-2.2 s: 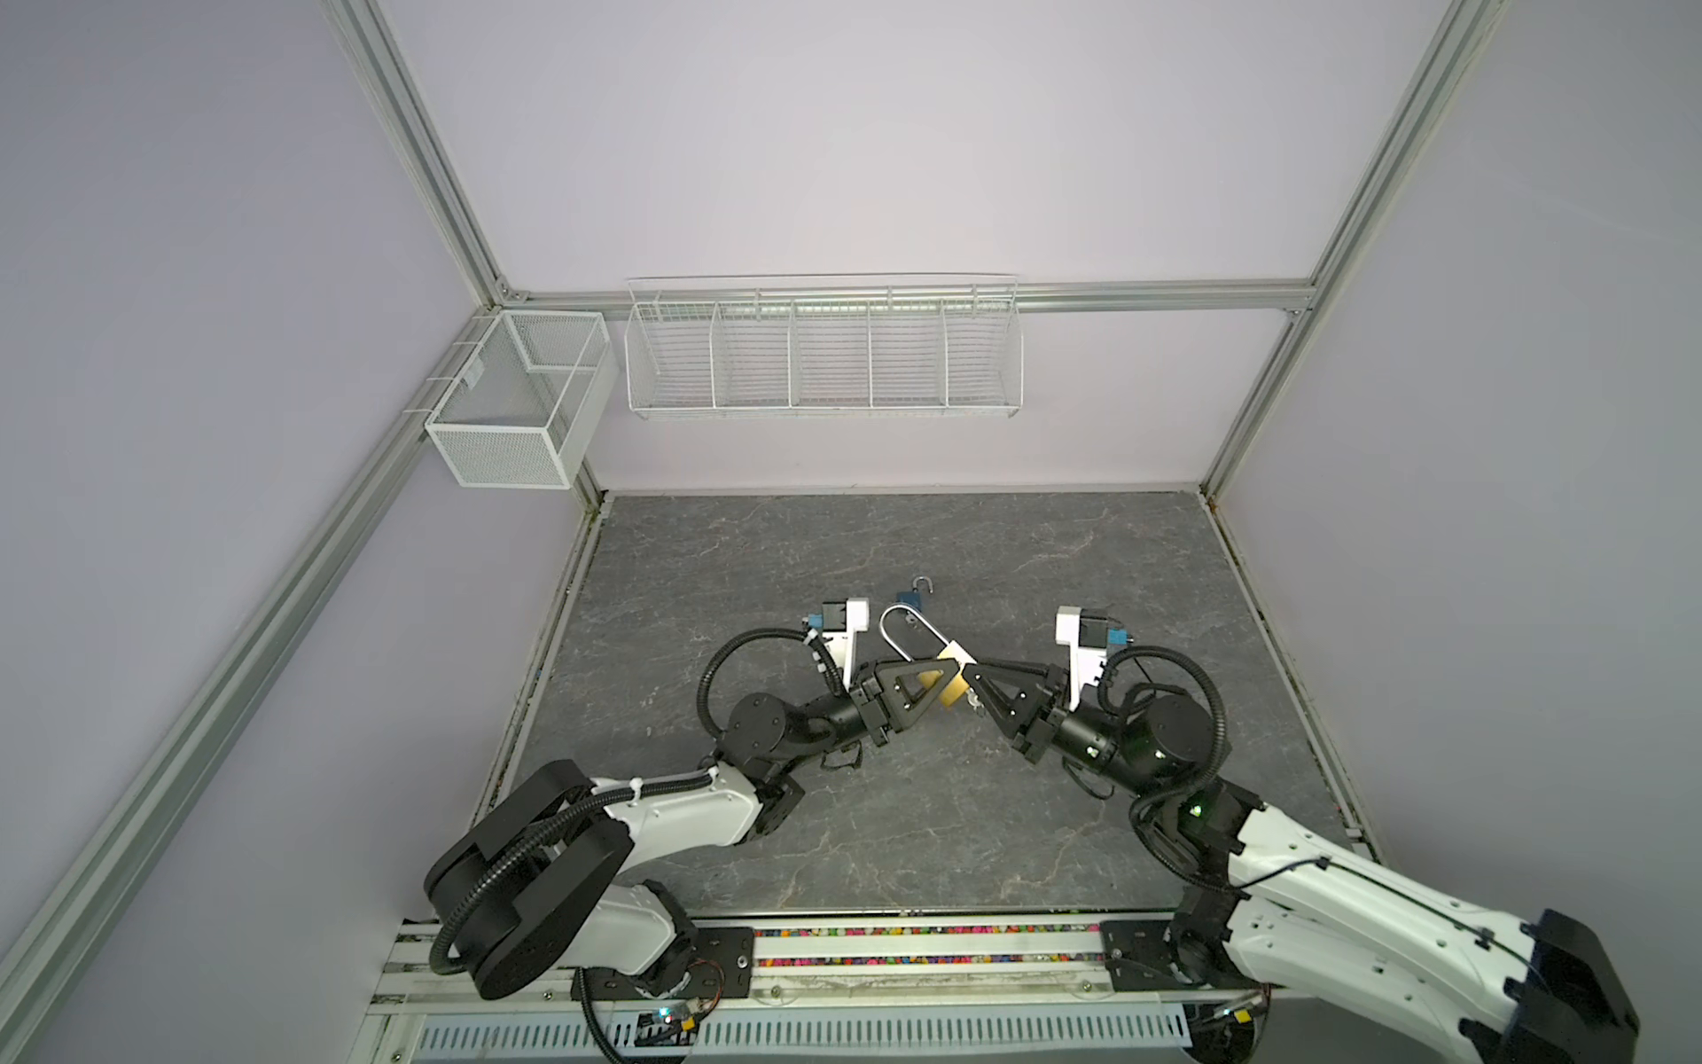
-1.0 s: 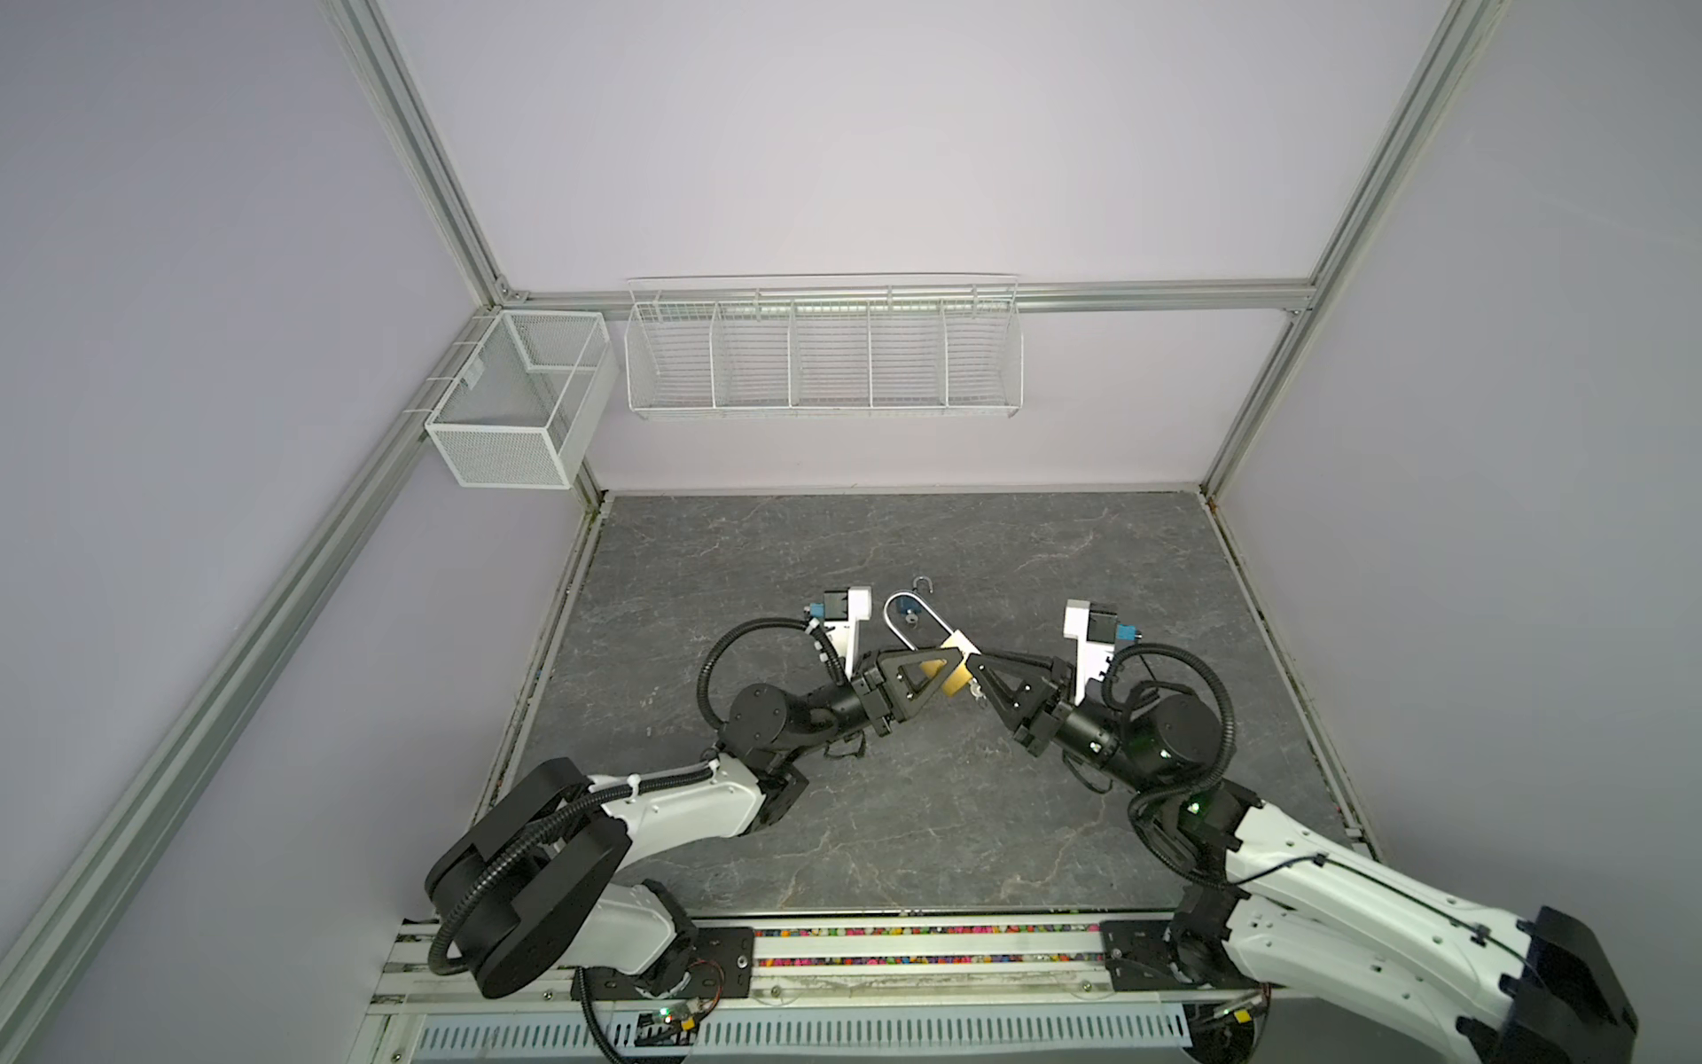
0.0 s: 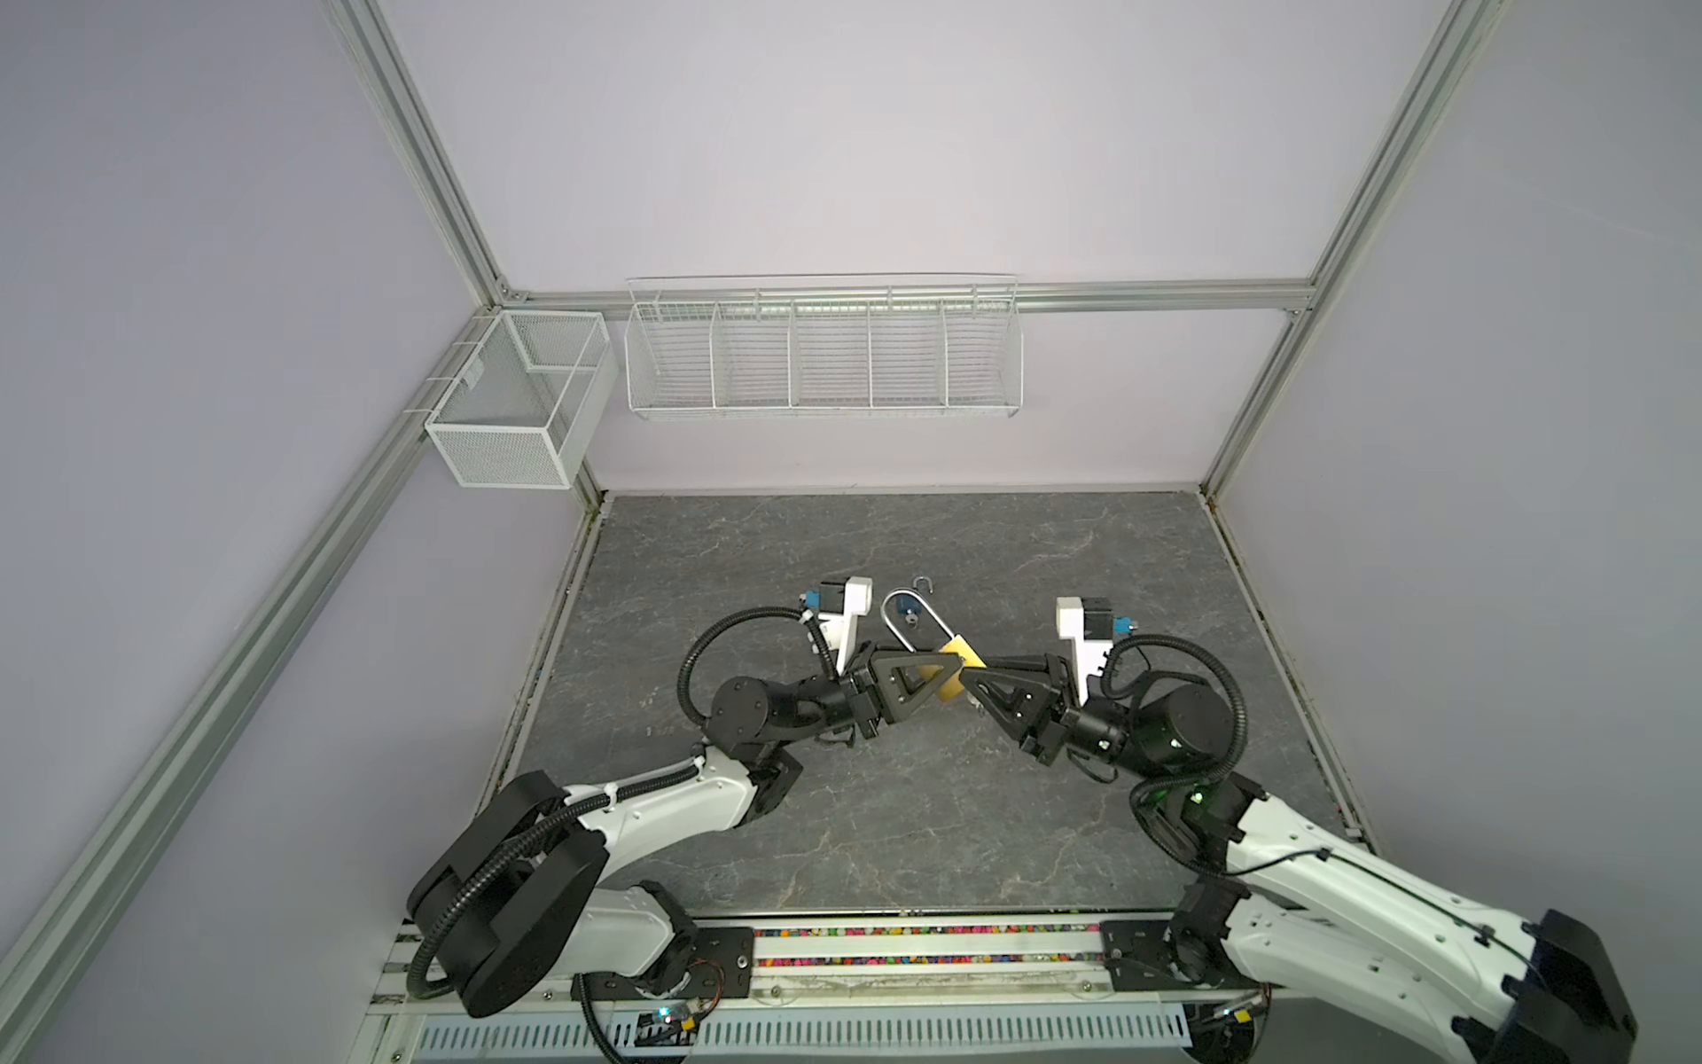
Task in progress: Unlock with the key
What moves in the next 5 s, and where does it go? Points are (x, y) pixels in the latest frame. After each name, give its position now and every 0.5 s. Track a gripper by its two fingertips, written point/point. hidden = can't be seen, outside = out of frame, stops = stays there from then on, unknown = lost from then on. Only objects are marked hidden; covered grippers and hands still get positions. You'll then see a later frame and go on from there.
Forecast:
brass padlock with long shackle: (936, 652) (925, 654) (926, 658) (933, 645) (938, 634) (947, 632) (947, 655) (939, 684) (936, 727) stops
small silver key: (973, 692) (960, 696) (966, 695) (974, 681) (982, 668) (995, 661) (983, 690) (955, 731) (949, 773) stops
robot's left gripper: (959, 660)/(958, 664) (965, 651)/(962, 669) (923, 646)/(928, 676) (939, 680)/(947, 716) (935, 654)/(950, 675) (973, 647)/(975, 650) (969, 661)/(971, 663) (943, 704)/(946, 708) (938, 745)/(941, 750) (937, 746)/(940, 753) (943, 734)/(946, 741)
robot's right gripper: (959, 674)/(959, 668) (948, 681)/(949, 676) (959, 670)/(961, 666) (964, 653)/(966, 649) (970, 645)/(972, 642) (986, 638)/(987, 635) (989, 661)/(993, 654) (964, 651)/(980, 625) (927, 679)/(928, 675) (915, 689)/(915, 687) (930, 671)/(930, 669)

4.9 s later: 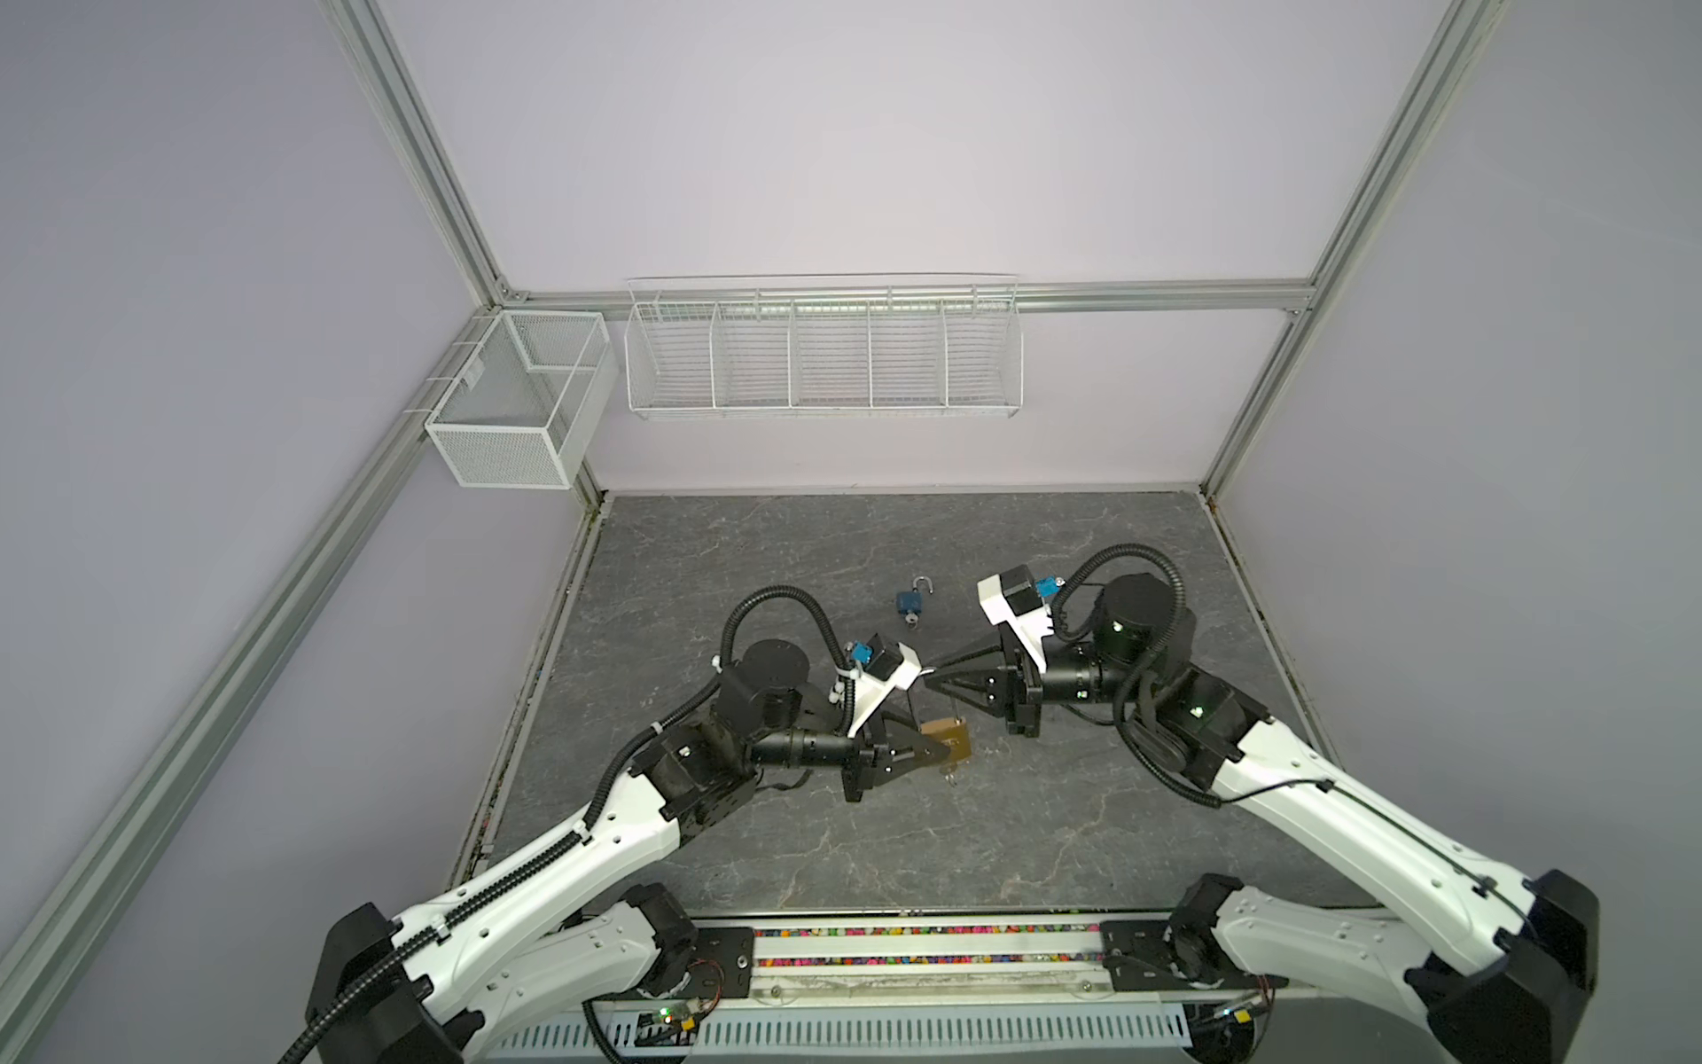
brass padlock with long shackle: (939, 724) (949, 705) (870, 645) (869, 648) (894, 647) stops
small silver key: (952, 766) (949, 755) (887, 691) (896, 687) (923, 683) (924, 681) hidden hidden hidden hidden (918, 689)
robot's left gripper: (940, 738)/(943, 745) (945, 719)/(948, 725) (878, 655)/(883, 656) (875, 677)/(878, 673) (906, 664)/(908, 660) stops
robot's right gripper: (924, 677)/(924, 675) (946, 651)/(947, 648) (1002, 642)/(1045, 610) (948, 709)/(973, 689) (929, 707)/(946, 692) (923, 697)/(940, 682) (915, 695)/(928, 683) (911, 694)/(918, 687) stops

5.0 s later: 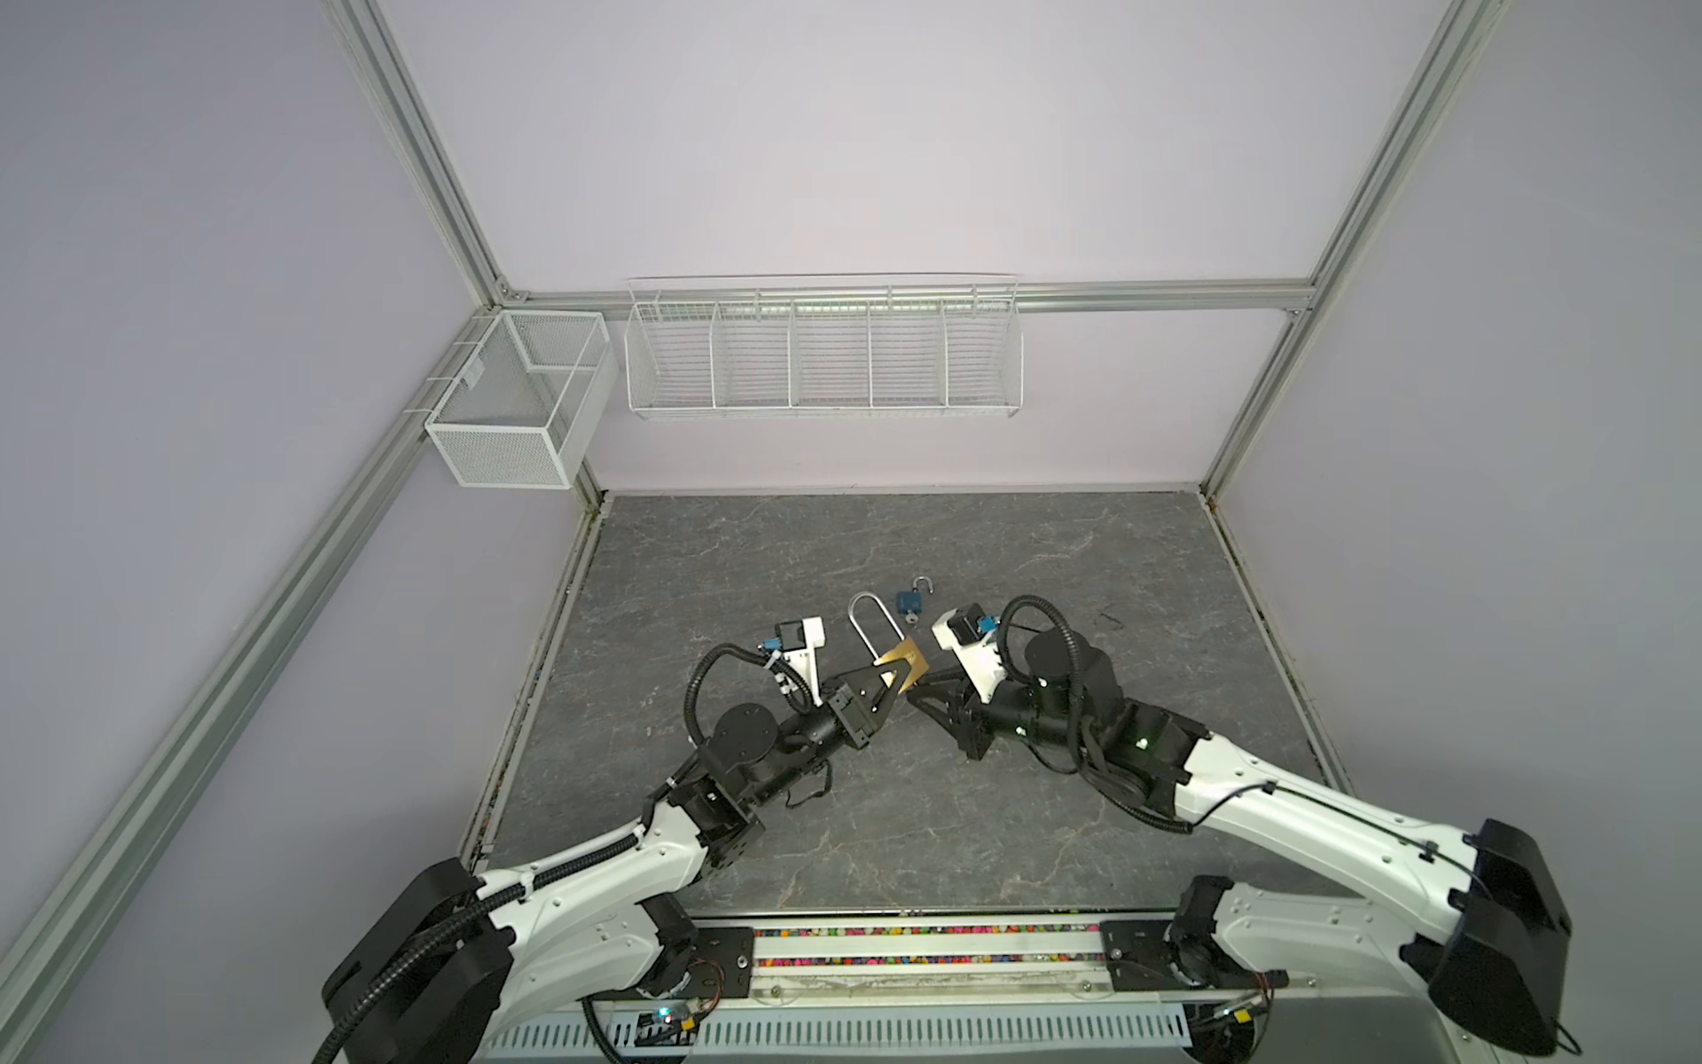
brass padlock with long shackle: (894, 644) (891, 638) (884, 631) (890, 633) (894, 625) (894, 638) (899, 644) (887, 664) stops
robot's left gripper: (901, 665)/(905, 666) (895, 656)/(898, 656) (899, 658)/(901, 659) (899, 653)/(900, 654) (904, 648)/(906, 650) (907, 658)/(910, 660) (911, 659)/(912, 659) (875, 689)/(878, 685) (888, 701)/(892, 697) stops
robot's right gripper: (909, 693)/(914, 687) (914, 698)/(938, 671) (919, 708)/(927, 695) (920, 693)/(921, 690) (921, 687)/(921, 686) (932, 682)/(933, 682) (934, 676)/(940, 668) (957, 698)/(990, 673) (937, 728)/(971, 694) (931, 731)/(964, 697) (913, 712)/(938, 685)

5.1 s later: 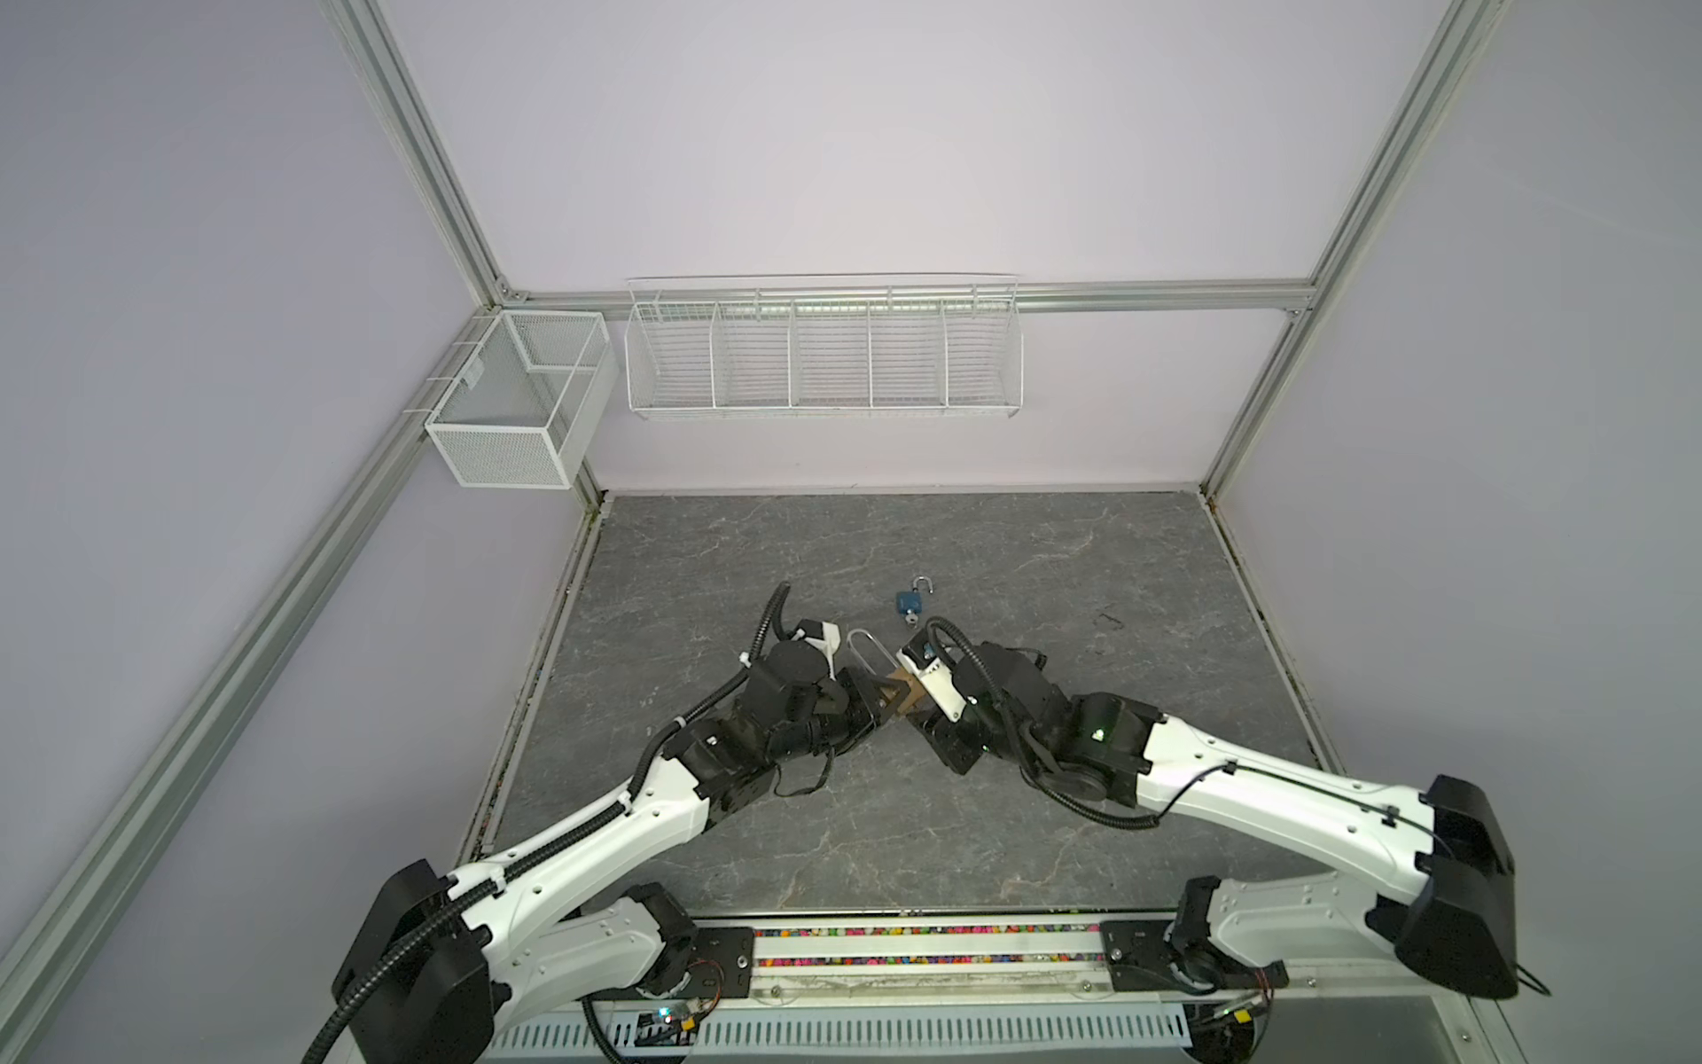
brass padlock with long shackle: (888, 676) (886, 676) (878, 670) (883, 683) (897, 715) (898, 709) (894, 706) (883, 706) (898, 714) (923, 722) (928, 724)
robot's left gripper: (900, 694)/(904, 691) (900, 694)/(904, 690) (900, 691)/(904, 687) (883, 686)/(887, 684) (895, 741)/(900, 744) (895, 734)/(900, 737) (889, 727)/(895, 730) (874, 727)/(880, 730) (890, 735)/(895, 738) (917, 746)/(921, 750) (920, 746)/(923, 750)
robot's right gripper: (910, 717)/(935, 690) (913, 715)/(927, 699) (914, 709)/(915, 708) (911, 736)/(942, 700) (915, 673)/(938, 650) (876, 663)/(886, 654) (886, 648)/(887, 648) (894, 658)/(923, 653) (955, 694)/(984, 688) (939, 677)/(950, 664) (926, 673)/(931, 668)

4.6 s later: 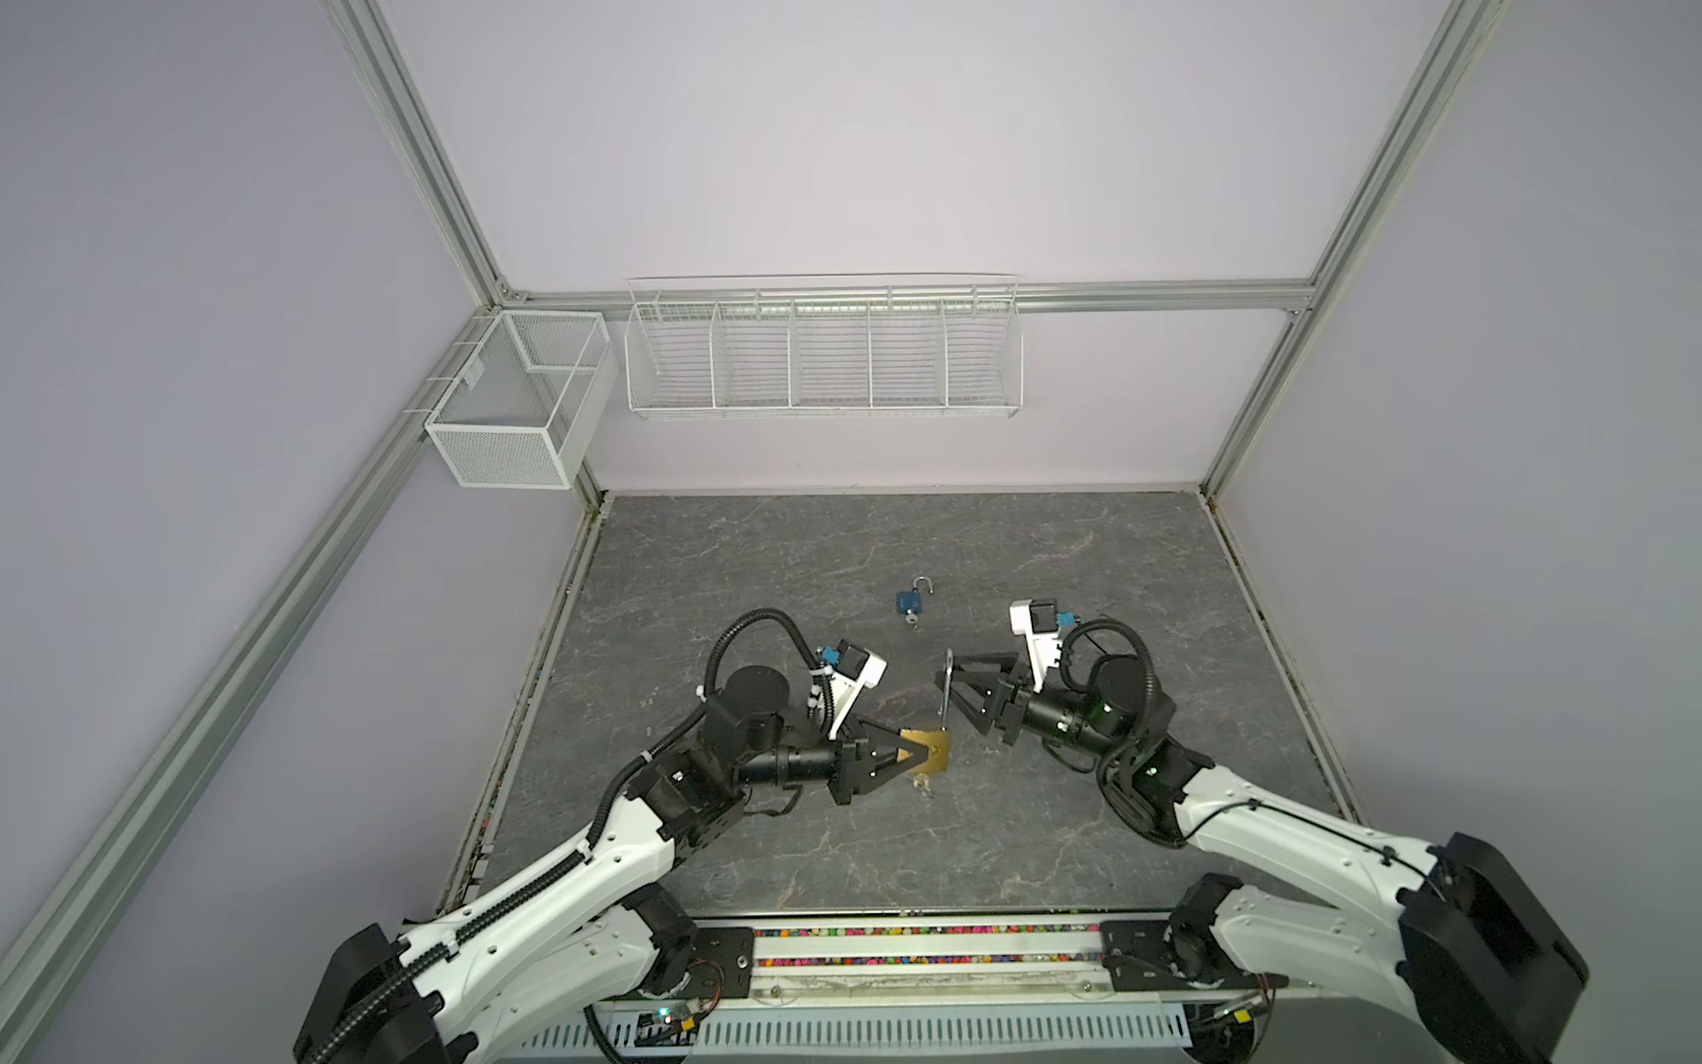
brass padlock with long shackle: (928, 724) (925, 722) (915, 711) (914, 705) (921, 706) (926, 714) (928, 719) (912, 704) (888, 678) (853, 647) (845, 632)
small silver key: (920, 782) (918, 780) (911, 769) (911, 763) (918, 766) (921, 776) (921, 780) (905, 759) (881, 729) (853, 692) (848, 673)
robot's left gripper: (919, 747)/(922, 750) (917, 745)/(920, 748) (894, 732)/(899, 735) (908, 730)/(911, 733) (912, 729)/(916, 732) (919, 742)/(921, 745) (921, 746)/(924, 749) (894, 721)/(898, 724) (886, 712)/(891, 715) (845, 671)/(849, 671) (837, 643)/(840, 641)
robot's right gripper: (936, 676)/(948, 663) (926, 672)/(931, 668) (932, 667)/(932, 666) (920, 681)/(929, 676) (925, 685)/(933, 677) (925, 692)/(932, 680) (917, 675)/(918, 674) (930, 663)/(931, 662) (925, 660)/(926, 660) (866, 614)/(868, 614) (850, 595)/(852, 595)

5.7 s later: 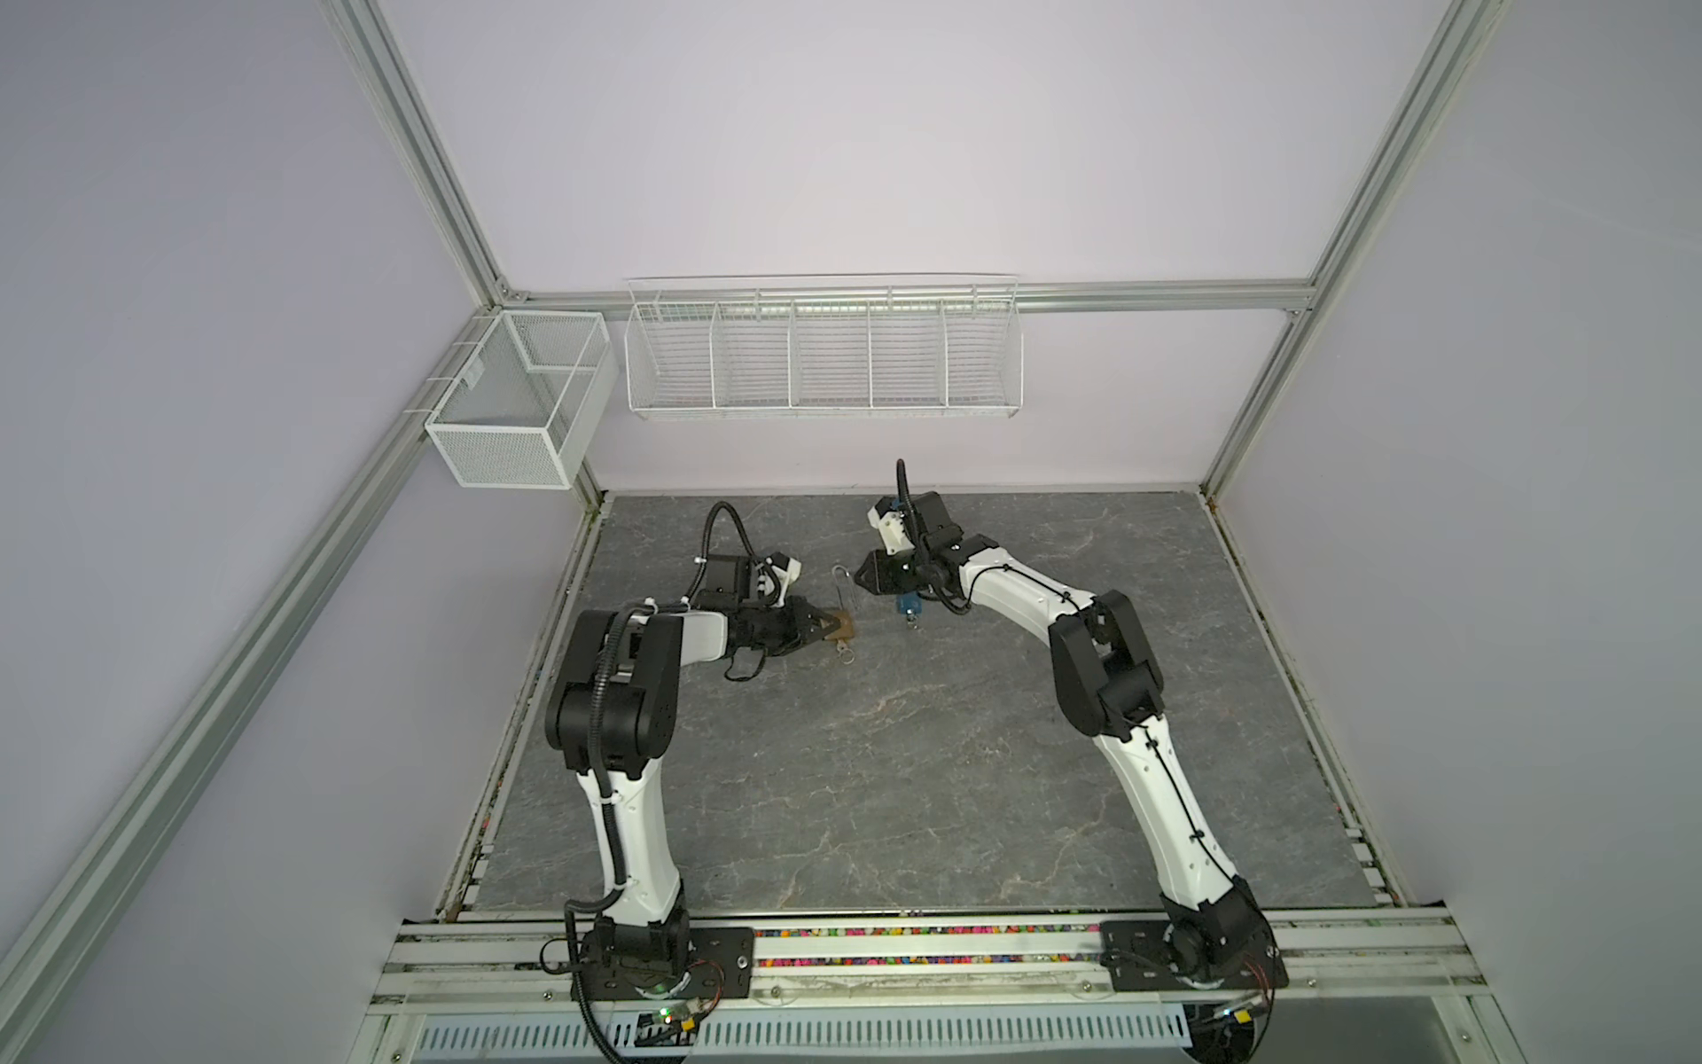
robot's left gripper: (835, 628)/(838, 626) (832, 627)/(835, 625) (829, 623)/(832, 620) (820, 624)/(831, 617) (798, 620)/(827, 606) (680, 610)/(744, 592) (585, 721)/(654, 685) (597, 689)/(665, 658) (620, 665)/(684, 642) (624, 637)/(688, 615) (624, 638)/(688, 617)
robot's right gripper: (855, 578)/(864, 577) (870, 608)/(900, 606) (921, 602)/(957, 589) (963, 651)/(1003, 637) (974, 659)/(1016, 646) (1021, 662)/(1075, 656) (1120, 683)/(1189, 679) (1136, 697)/(1205, 701) (1117, 672)/(1177, 673) (1100, 630)/(1155, 628) (1099, 633)/(1152, 629)

